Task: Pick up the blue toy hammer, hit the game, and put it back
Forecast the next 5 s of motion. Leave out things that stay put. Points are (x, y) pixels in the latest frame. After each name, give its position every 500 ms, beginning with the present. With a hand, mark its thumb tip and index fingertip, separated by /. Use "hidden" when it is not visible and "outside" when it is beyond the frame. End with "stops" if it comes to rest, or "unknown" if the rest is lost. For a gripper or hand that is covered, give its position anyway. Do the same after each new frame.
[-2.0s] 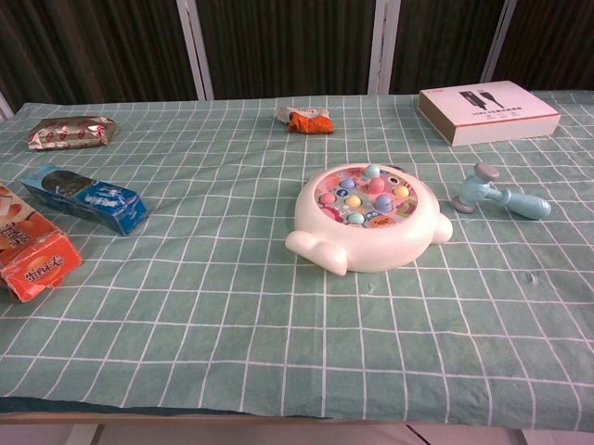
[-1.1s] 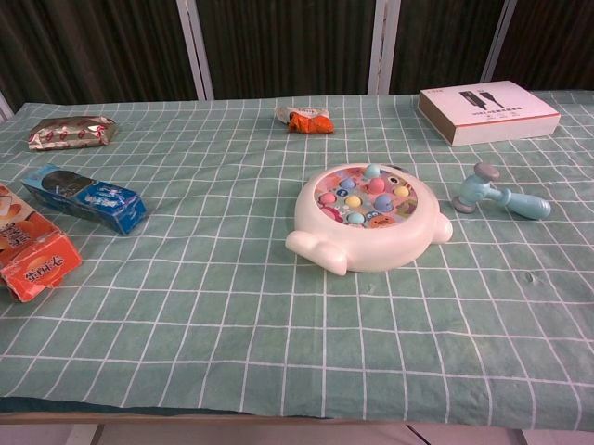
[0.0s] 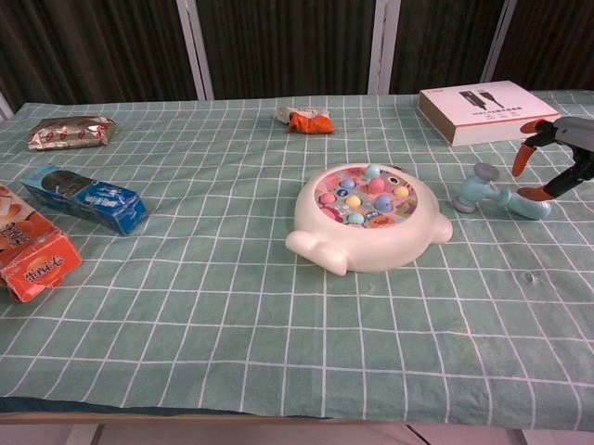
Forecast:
robot hand with orange fingertips: (519, 191)/(515, 175) (503, 193)/(501, 180) (495, 197)/(494, 185) (492, 197)/(492, 186) (490, 197)/(491, 186) (490, 197)/(494, 187) (491, 197)/(495, 187) (493, 197)/(497, 187) (496, 197)/(505, 189) stops

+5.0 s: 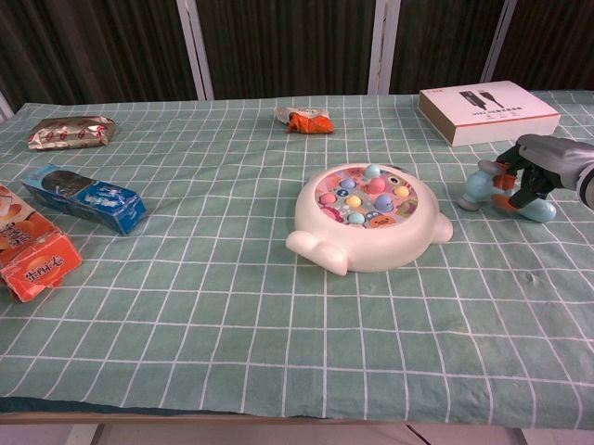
blue toy hammer: (505, 195) (507, 187) (496, 160) (449, 141) (415, 154) (420, 155) (419, 159) (420, 167) (419, 137) (408, 152) (411, 153)
robot hand with orange fingertips: (493, 197)/(504, 189) (494, 190)/(507, 182) (484, 162)/(498, 156) (435, 146)/(446, 137) (399, 162)/(404, 149) (405, 164)/(405, 150) (407, 169)/(405, 155) (409, 177)/(407, 163) (405, 147)/(404, 133) (396, 160)/(395, 147) (396, 164)/(397, 150)

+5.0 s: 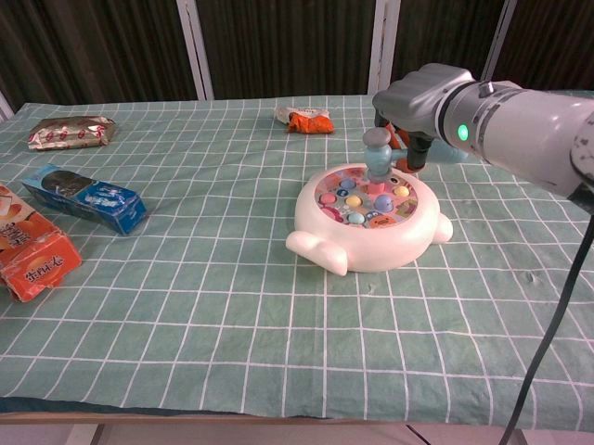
blue toy hammer: (411, 153) (408, 142) (411, 143) (417, 140) (450, 139) (517, 171) (548, 204) (543, 213) (547, 213) (553, 212) (557, 211)
robot hand with orange fingertips: (396, 164)/(397, 150) (394, 151)/(395, 138) (395, 152)/(397, 139) (401, 150)/(403, 136) (434, 149)/(440, 134) (503, 181)/(514, 165) (534, 213)/(544, 198) (528, 221)/(538, 207) (533, 221)/(543, 206) (539, 221)/(548, 206) (543, 219)/(552, 204)

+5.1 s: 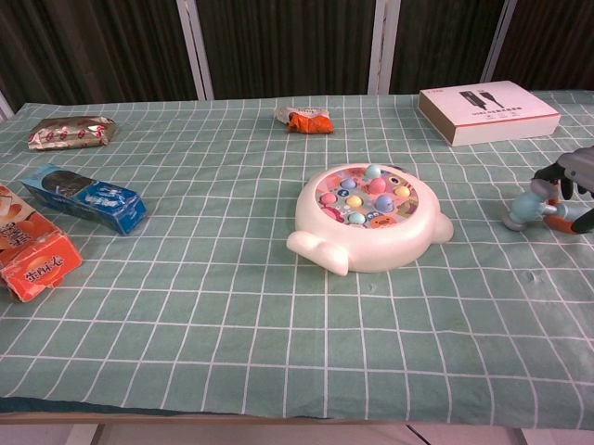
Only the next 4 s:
blue toy hammer: (558, 210) (564, 210) (567, 209) (570, 206) stops
robot hand with orange fingertips: (544, 219)/(552, 204) (549, 221)/(545, 198) (552, 219)/(547, 195) (556, 217)/(549, 192) (560, 217)/(551, 188) (561, 219)/(550, 186) (572, 216)/(556, 178) (592, 196)/(557, 157) outside

